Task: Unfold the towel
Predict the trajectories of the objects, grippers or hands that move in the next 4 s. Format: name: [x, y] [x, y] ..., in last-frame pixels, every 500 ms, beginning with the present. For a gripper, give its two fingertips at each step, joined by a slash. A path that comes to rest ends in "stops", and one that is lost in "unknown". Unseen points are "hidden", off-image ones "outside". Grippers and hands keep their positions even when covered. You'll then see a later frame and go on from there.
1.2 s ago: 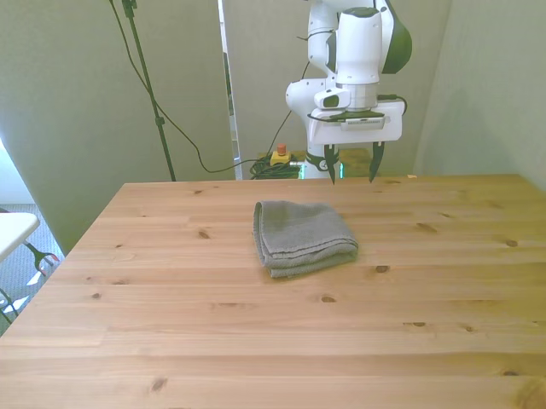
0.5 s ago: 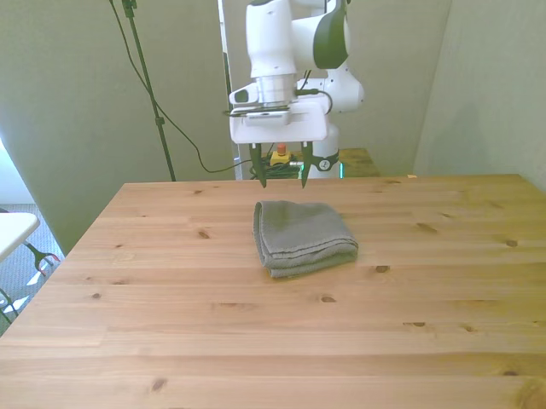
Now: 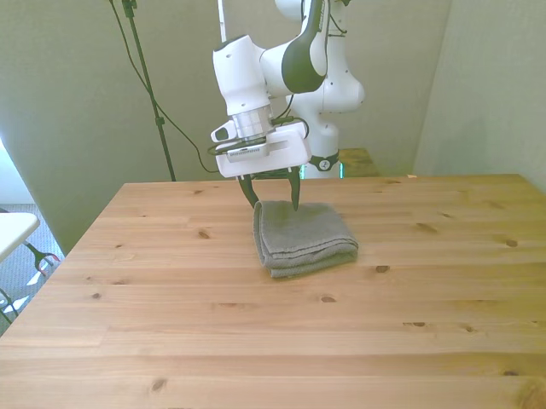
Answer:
gray towel: [303, 238] [303, 238] [306, 239] [310, 240] [320, 241] [347, 244] [373, 249] [393, 252] [388, 256]
gripper: [261, 210]/[294, 206] [260, 216]/[293, 211] [269, 214]/[288, 212] [308, 206]/[317, 204] [361, 207]/[361, 207] [397, 209]/[397, 209] [435, 213]/[435, 213] [453, 216]/[453, 216] [458, 222]/[459, 221]

